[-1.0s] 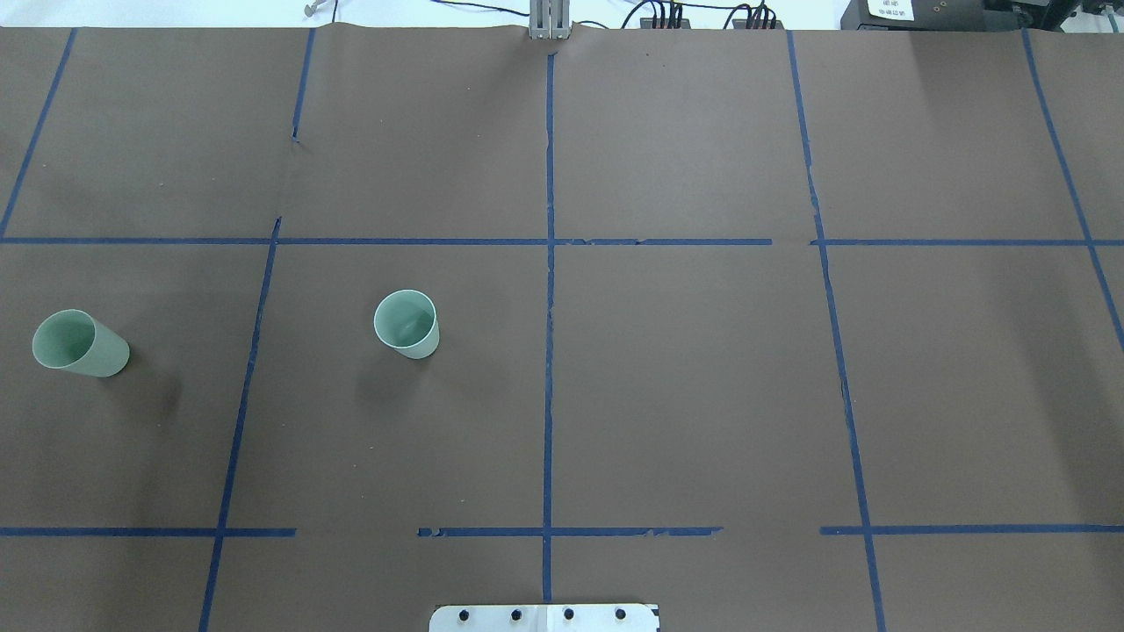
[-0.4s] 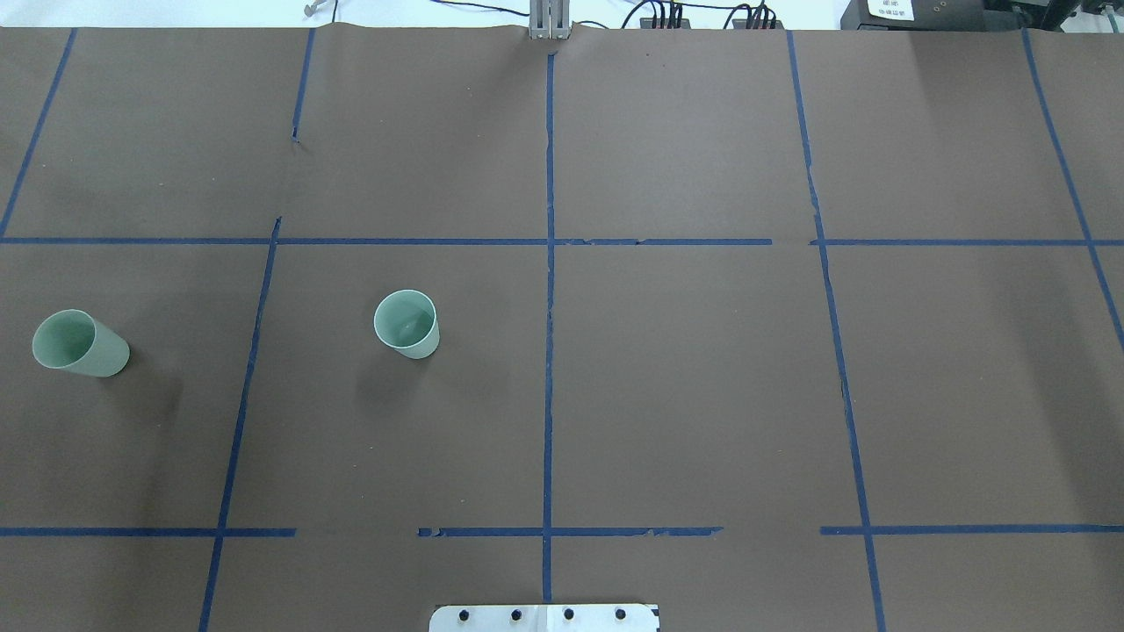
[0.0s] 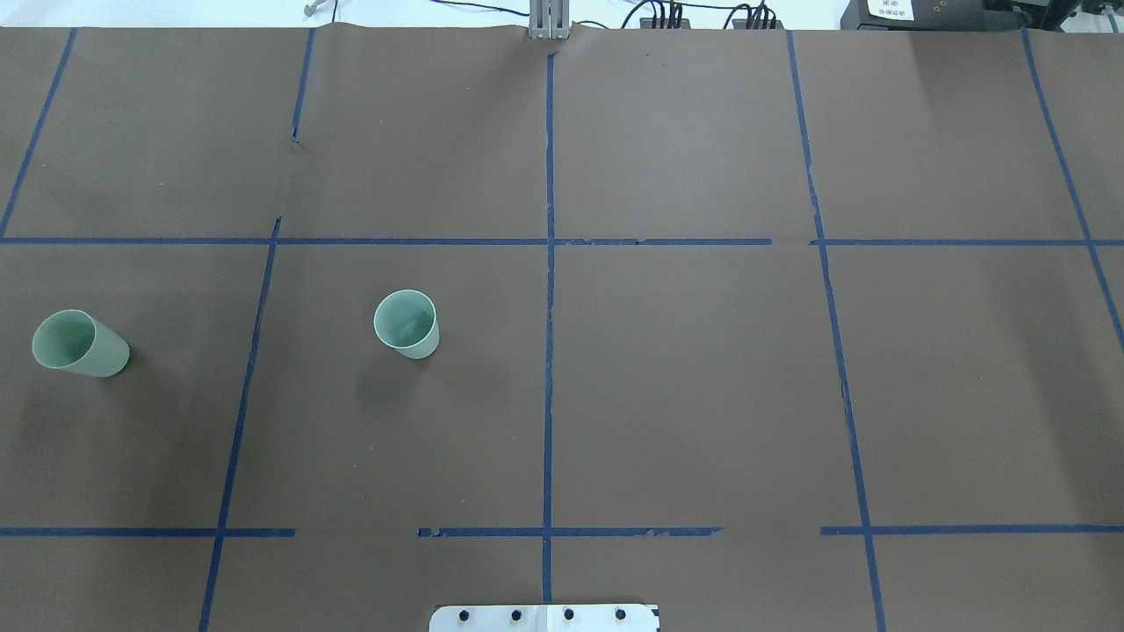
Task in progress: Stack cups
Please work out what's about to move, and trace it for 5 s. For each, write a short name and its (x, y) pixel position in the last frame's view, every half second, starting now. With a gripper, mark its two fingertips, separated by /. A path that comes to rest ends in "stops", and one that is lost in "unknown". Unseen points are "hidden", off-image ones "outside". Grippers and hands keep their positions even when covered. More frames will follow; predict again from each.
pale green cup: (81, 344) (81, 344) (81, 344) (81, 344) (83, 335) (102, 304) (224, 287) (341, 271) (370, 285) (386, 296) (397, 316)
black robot gripper: outside (16, 272)/(0, 281) (57, 304)/(1, 314) (66, 332)/(15, 337) (51, 330)/(39, 332) (67, 300)/(56, 305) (190, 288)/(181, 293) (309, 276)/(300, 282) (339, 289)/(331, 294) (357, 297)/(347, 303) (375, 291)/(330, 308)

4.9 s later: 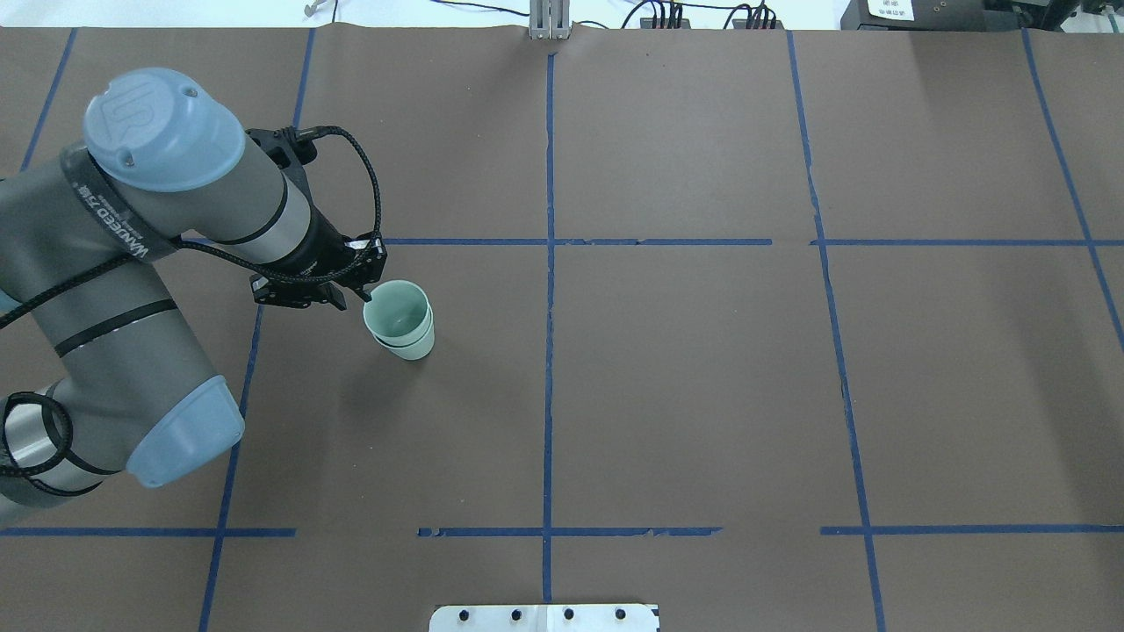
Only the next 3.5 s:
black robot gripper: (371, 297)/(342, 307) (363, 280)/(284, 306) (242, 274)/(158, 279) outside outside outside outside outside

